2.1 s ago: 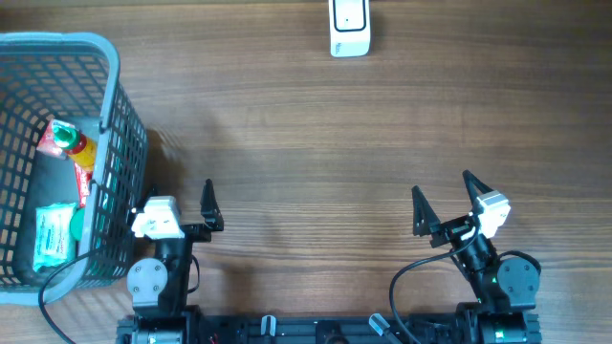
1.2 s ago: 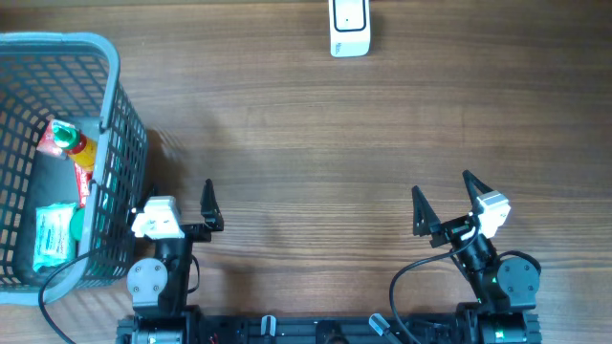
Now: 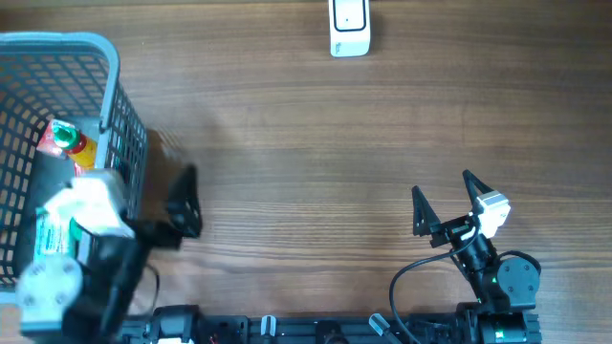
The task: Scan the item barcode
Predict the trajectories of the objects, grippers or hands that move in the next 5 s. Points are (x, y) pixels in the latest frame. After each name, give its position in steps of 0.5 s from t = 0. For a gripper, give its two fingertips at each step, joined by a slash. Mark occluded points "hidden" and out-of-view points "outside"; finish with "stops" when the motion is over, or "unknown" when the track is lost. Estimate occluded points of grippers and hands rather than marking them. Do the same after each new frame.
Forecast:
red sauce bottle with green cap and yellow label: (78, 148) (78, 148) (70, 138) (57, 120) (43, 102) (185, 88) (295, 155) (297, 153) (299, 151) stops
robot's left gripper: (134, 164)/(196, 169) (64, 132)/(121, 97) (56, 165)/(64, 114) (78, 154)/(80, 129) (29, 122)/(30, 98) (158, 109)/(169, 89) (282, 143)/(301, 144) (300, 136)/(315, 147) (305, 138)/(315, 152) (285, 119)/(314, 153) (52, 96)/(111, 57)

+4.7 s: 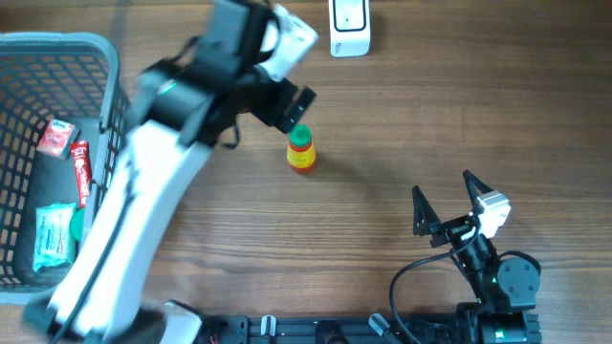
small jar with green lid: (85, 225) (85, 225) hidden (18, 170) (89, 109) (185, 125) (281, 142) (358, 155) stops
robot's left gripper: (255, 60)/(302, 98) (1, 199)/(25, 136) (85, 261)/(92, 213) (88, 240)/(92, 211) (56, 139)/(69, 103) (312, 122)/(346, 121) (345, 149)/(368, 166) (353, 132)/(369, 169) (364, 93)/(383, 143) (12, 90)/(78, 52) (28, 212)/(37, 159)

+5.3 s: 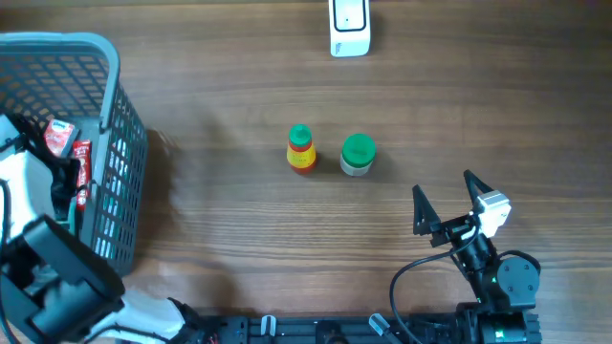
light teal wipes pack: (55, 235) hidden hidden hidden hidden (316, 198) hidden hidden hidden hidden (311, 208)
large green and white pouch: (107, 199) (99, 200) (92, 202) (84, 204) stops
red coffee stick sachet: (82, 175) (76, 175) (69, 175) (62, 176) stops
robot's left gripper: (55, 231)/(67, 186) (62, 234)/(62, 234) (16, 144)/(16, 143) (264, 161)/(264, 161) (316, 206)/(330, 204) (326, 197)/(326, 197) (318, 186)/(318, 186) (324, 200)/(340, 198) (324, 201)/(324, 201) (312, 212)/(344, 223) (90, 134)/(150, 100)

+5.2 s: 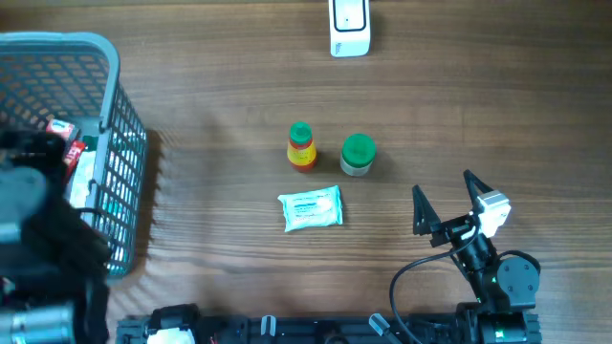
large green and white pouch: (84, 204) (84, 204) (83, 204) (38, 134) (140, 113) (243, 122) (274, 161) (257, 182) (253, 186) stops
red coffee stick sachet: (62, 176) (62, 176) (61, 178) (59, 181) (58, 182) (58, 182) (58, 182) (58, 182) (58, 182) (58, 182) (62, 189)
robot's left gripper: outside/(6, 117) (74, 203)/(32, 172) (110, 203)/(86, 193) (35, 150)/(33, 149) (142, 49)/(143, 48) (249, 143)/(250, 143) (272, 161)/(273, 161) (265, 152)/(303, 149) (17, 141)/(46, 82) (64, 191)/(56, 150) (67, 196)/(63, 184)

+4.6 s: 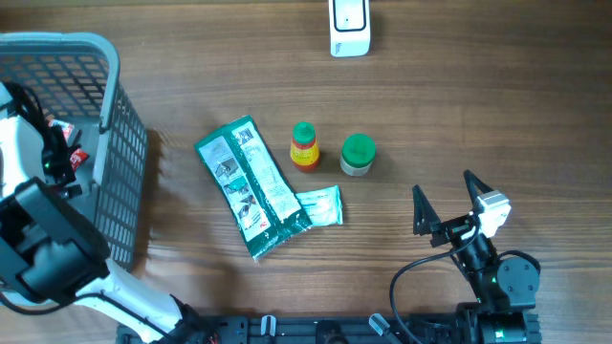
red coffee stick sachet: (58, 182) (63, 191) (106, 141) (203, 146) (337, 188) (355, 194) stops
robot's left gripper: (68, 198)/(57, 157) (66, 193)/(66, 193) (12, 156)/(11, 156) (257, 146)/(257, 146) (350, 195)/(355, 184) (347, 189)/(356, 177) (96, 135)/(126, 79) (8, 178)/(2, 127) (60, 164)/(57, 121) (61, 149)/(61, 149) (25, 115)/(25, 114)

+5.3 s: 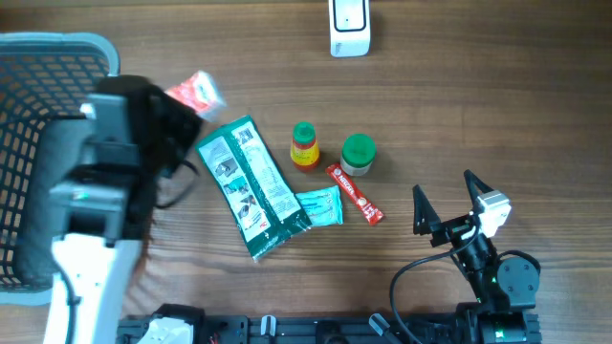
small jar with green lid: (358, 155) (362, 149) (364, 145) (364, 145) (364, 145) (364, 145) (365, 146) (369, 149) (373, 153) (383, 154) (383, 154)
small red and white packet: (195, 98) (308, 151) (377, 187) (380, 194) stops
robot's left gripper: (194, 116)/(194, 116) (334, 182)/(334, 182) (362, 188)/(379, 187) (254, 67)/(306, 68) outside/(51, 184) (122, 254)/(184, 245) (129, 255)/(190, 247) stops
robot's right gripper: (416, 186)/(464, 172) (416, 186)/(464, 172) (416, 186)/(464, 172) (416, 186)/(464, 172) (421, 183)/(457, 176) (399, 203)/(416, 192) (395, 151)/(430, 168) (340, 125)/(381, 141) (359, 151)/(392, 145) (383, 107)/(417, 146) (379, 138)/(391, 173)

